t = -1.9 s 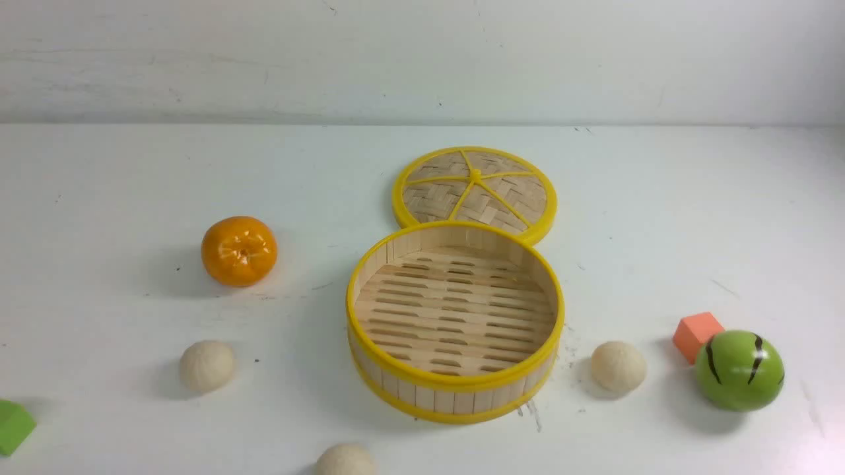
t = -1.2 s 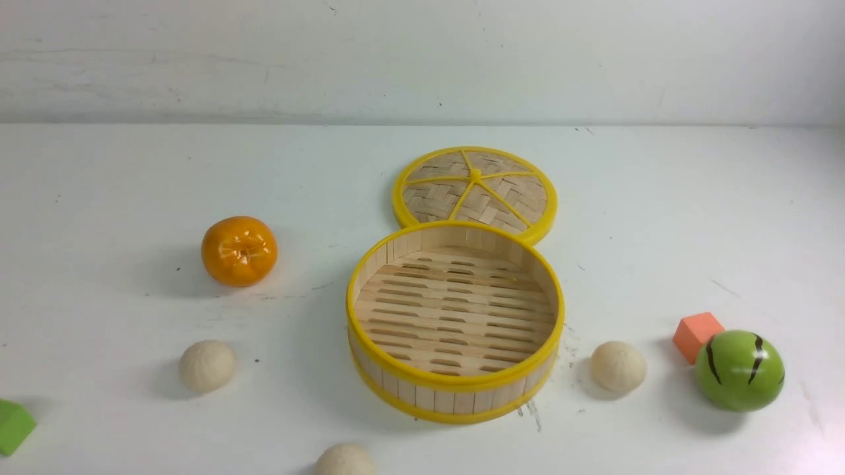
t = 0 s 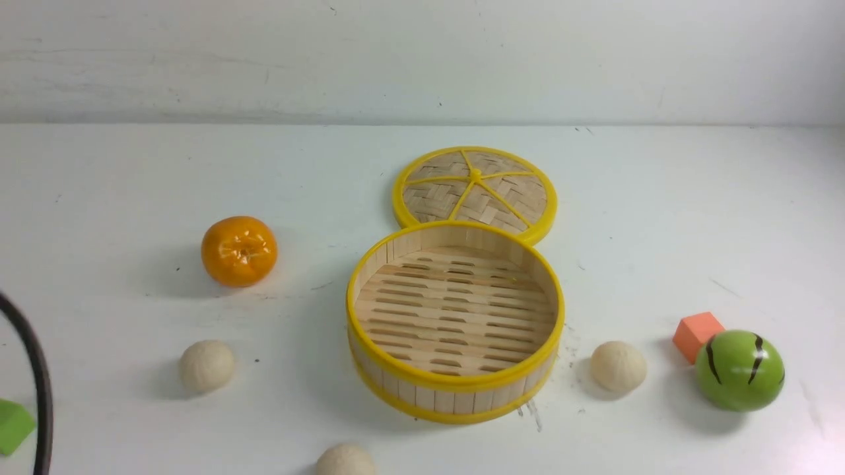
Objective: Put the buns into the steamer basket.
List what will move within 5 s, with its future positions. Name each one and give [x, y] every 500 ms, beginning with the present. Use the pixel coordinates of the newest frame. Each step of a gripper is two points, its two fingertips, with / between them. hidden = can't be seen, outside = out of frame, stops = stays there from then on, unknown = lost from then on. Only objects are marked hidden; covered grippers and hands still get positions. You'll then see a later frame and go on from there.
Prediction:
white bun: [207, 365] [207, 365] [207, 365] [214, 335] [387, 212] [415, 300] stops
white bun: [345, 467] [345, 467] [345, 467] [345, 467] [345, 467] [345, 467] [345, 467] [345, 467] hidden [463, 263] [456, 305]
robot's left gripper: outside [118, 284]/[129, 286] [172, 339]/[237, 341] [222, 352]/[239, 353] [394, 200]/[395, 200] [419, 290]/[449, 298] [374, 193]/[441, 203] [277, 419]/[346, 430] [342, 463]/outside [438, 314]/[440, 314] [468, 320]/[486, 326]

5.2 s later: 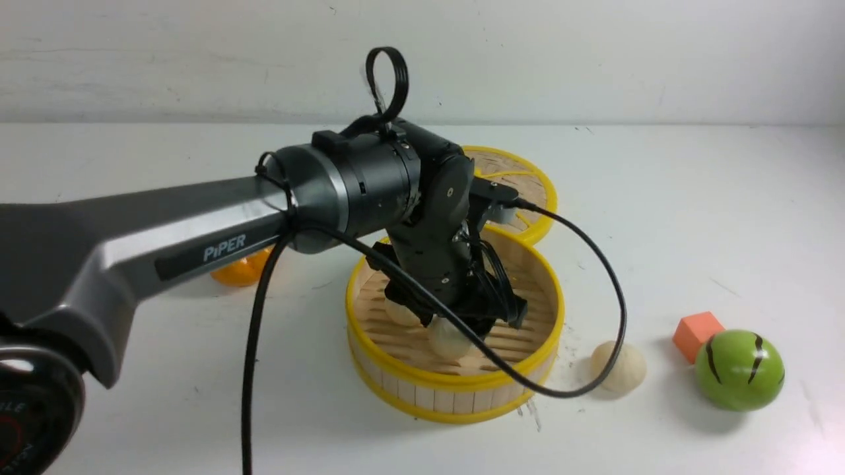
white bun: [618, 367] [618, 367] [618, 367] [618, 367] [618, 367] [612, 351] [585, 272] [503, 289] [482, 299] stops
robot's left gripper: [455, 322]/[499, 338] [415, 172]/[479, 187] [245, 270]/[264, 276] [102, 447]/[112, 451] [96, 464]/[108, 469] [104, 471]/outside stops
robot's right gripper: outside outside outside outside [682, 317]/[693, 310] [598, 369]/[646, 346] [601, 302]/[604, 301] [476, 272]/[485, 267] [465, 263]/[511, 236] [583, 134]/[589, 131] [754, 273]/[754, 273]

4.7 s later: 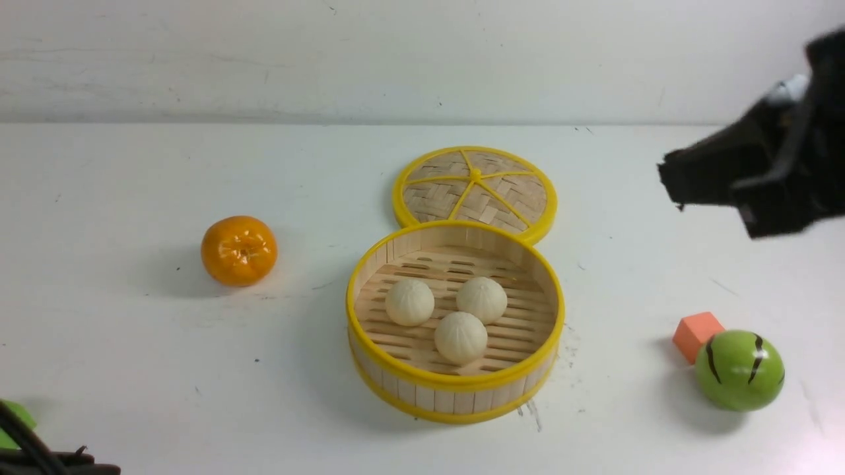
robot's left gripper: [101, 473]/outside [101, 473]/outside [101, 473]/outside [101, 473]/outside [100, 473]/outside [99, 473]/outside [101, 469]/outside outside outside outside outside
robot's right gripper: [653, 170]/[653, 170] [796, 344]/[796, 343] [802, 324]/[802, 323] outside outside outside stops

